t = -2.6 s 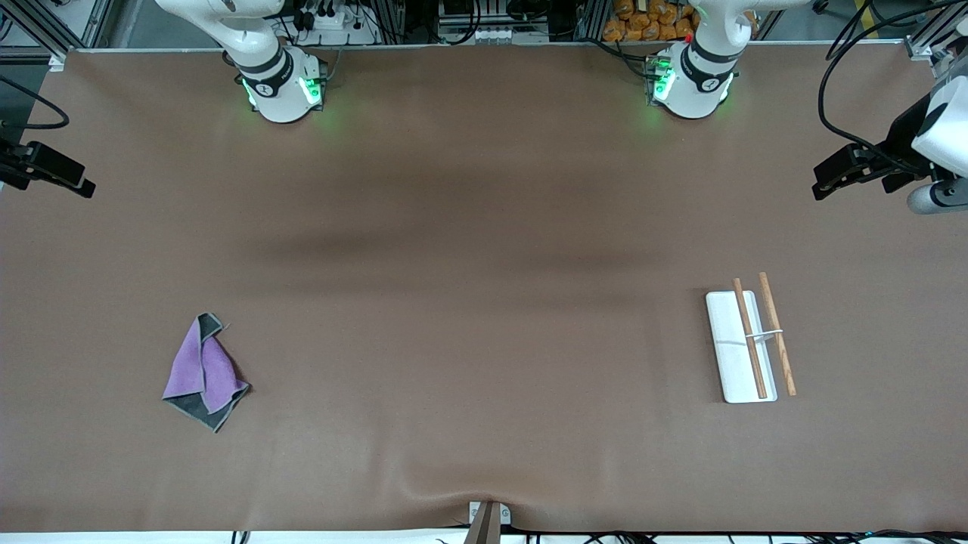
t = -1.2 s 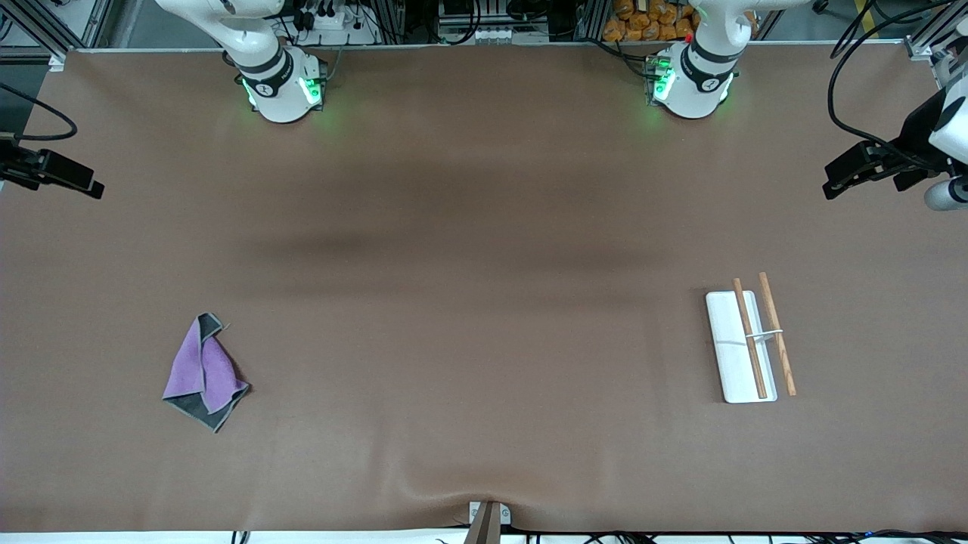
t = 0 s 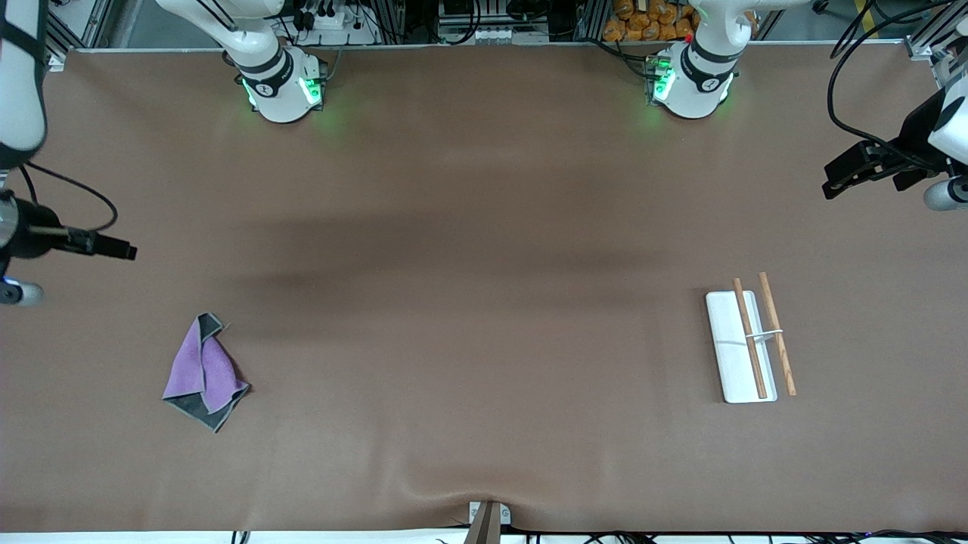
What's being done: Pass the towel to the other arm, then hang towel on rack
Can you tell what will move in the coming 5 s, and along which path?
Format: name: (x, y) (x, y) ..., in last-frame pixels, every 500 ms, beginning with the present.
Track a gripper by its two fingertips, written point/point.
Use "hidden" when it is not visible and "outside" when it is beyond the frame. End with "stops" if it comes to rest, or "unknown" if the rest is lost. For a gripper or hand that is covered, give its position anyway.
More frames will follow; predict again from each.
purple and grey towel: (204, 375) (204, 375) (204, 375) (204, 375) (204, 375) (210, 376) (225, 381) (273, 381) (374, 350) (457, 306) (493, 288)
robot's left gripper: (826, 194)/(890, 186) (823, 194)/(888, 186) (820, 196)/(884, 189) (814, 199)/(877, 192) (811, 199)/(874, 192) (811, 199)/(875, 192) (812, 198)/(876, 191) (811, 198)/(875, 191) (787, 206)/(847, 196) (741, 251)/(796, 237) (684, 293)/(729, 269)
robot's right gripper: (81, 245)/(132, 254) (113, 294)/(160, 303) (143, 333)/(185, 342) (160, 347)/(198, 356) (174, 354)/(205, 362) (190, 359)/(199, 361) (207, 366)/(210, 366) (260, 369)/(263, 369) (357, 336)/(360, 335) (440, 288)/(442, 285) (476, 274)/(478, 271)

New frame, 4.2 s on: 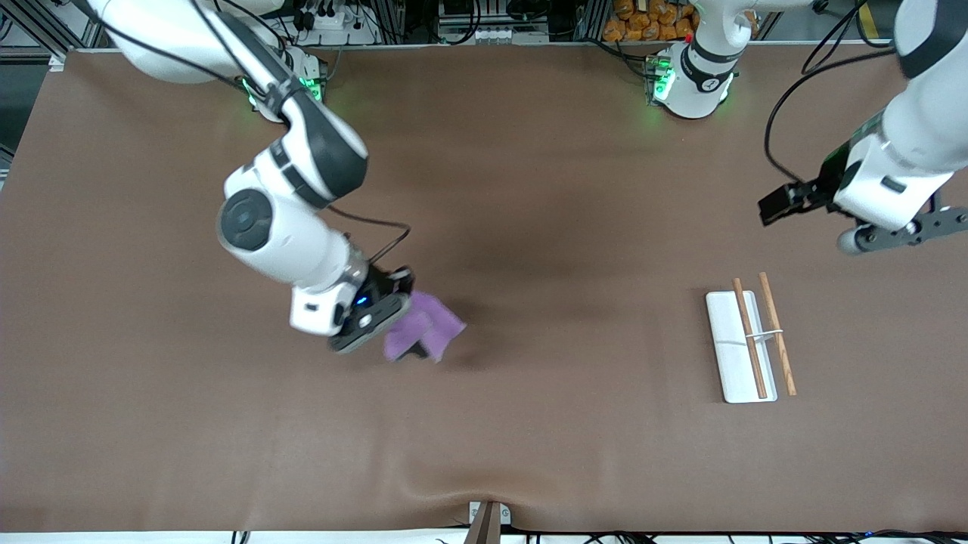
purple and grey towel: (422, 326) (483, 291) (498, 287) (524, 275) (540, 267) (544, 264) (543, 264) (543, 264) (562, 267) (614, 275) (661, 280)
robot's left gripper: (765, 220)/(823, 208) (719, 272)/(770, 254) (657, 306)/(697, 275) (596, 346)/(620, 306) (544, 328)/(568, 289) (549, 306)/(572, 270) (550, 289)/(565, 266) (560, 277)/(561, 276) (579, 269)/(580, 269) (635, 258)/(635, 257) (687, 254)/(688, 254)
robot's right gripper: (400, 313)/(403, 310) (461, 276)/(464, 273) (477, 274)/(479, 271) (504, 264)/(507, 260) (525, 248)/(527, 245) (526, 250)/(529, 246) (527, 249)/(529, 246) (527, 249)/(529, 246) (527, 250)/(529, 247) (519, 261)/(535, 237) (506, 271)/(535, 228)

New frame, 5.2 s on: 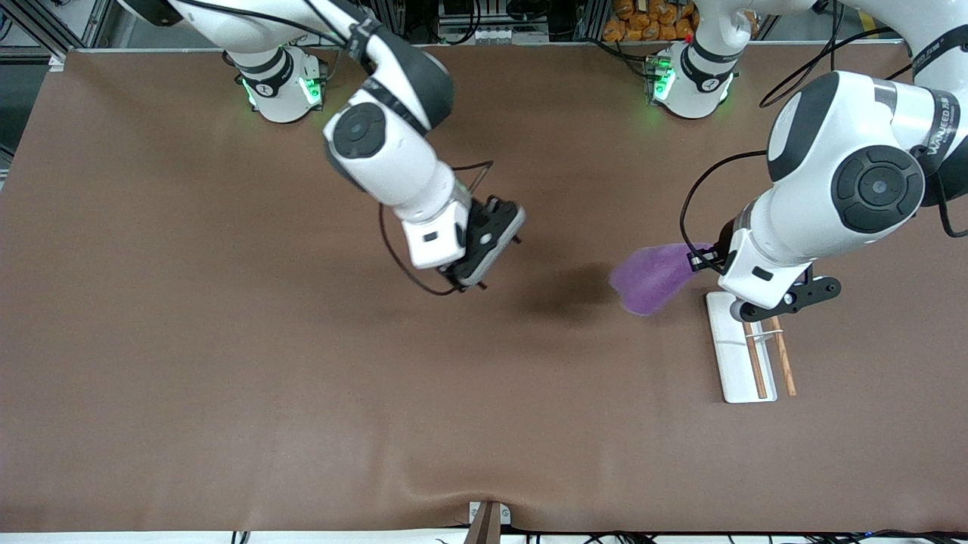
purple and grey towel: (656, 277) (688, 296) (717, 316) (738, 319) (757, 322) (769, 320) (770, 321) (761, 322) (752, 324) stops
robot's left gripper: (707, 260)/(708, 260) (720, 270)/(721, 270) (756, 303)/(757, 303) (800, 311)/(801, 311) (828, 311)/(829, 311) (850, 308)/(851, 308) (856, 305)/(857, 305) (862, 306)/(863, 306) (857, 310)/(876, 310) (873, 310)/(923, 311) (916, 279)/outside
robot's right gripper: (486, 283)/(517, 242) (318, 320)/(364, 286) (126, 275)/(191, 256) outside/(65, 221) (10, 196)/(71, 199) (22, 183)/(83, 187) stops

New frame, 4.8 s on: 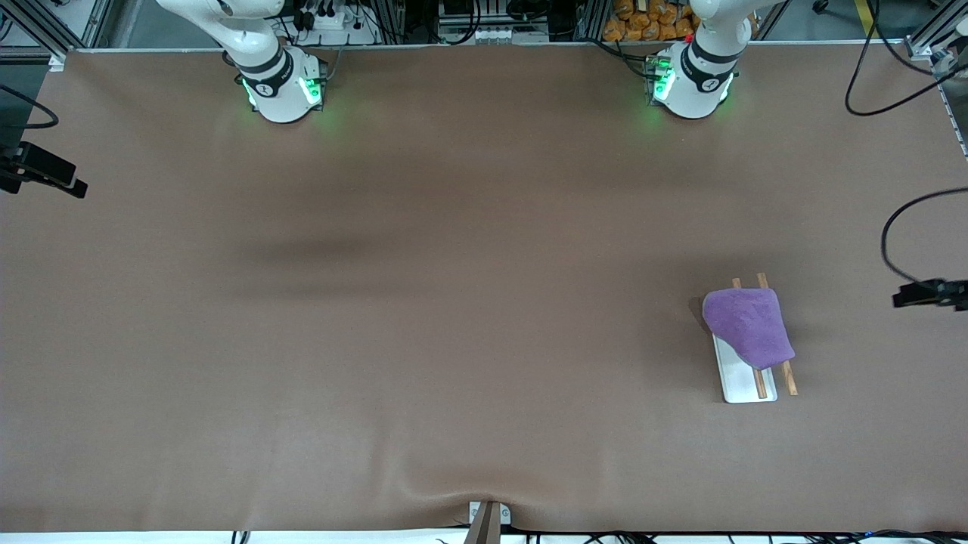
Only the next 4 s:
robot's left gripper: (896, 303)/(953, 305) (925, 254)/outside (888, 216)/(955, 213) (871, 192)/(940, 190) (850, 189)/(918, 188) (839, 182)/(906, 180) (843, 181)/(910, 179) (845, 181)/(912, 178) (839, 180)/(905, 172)

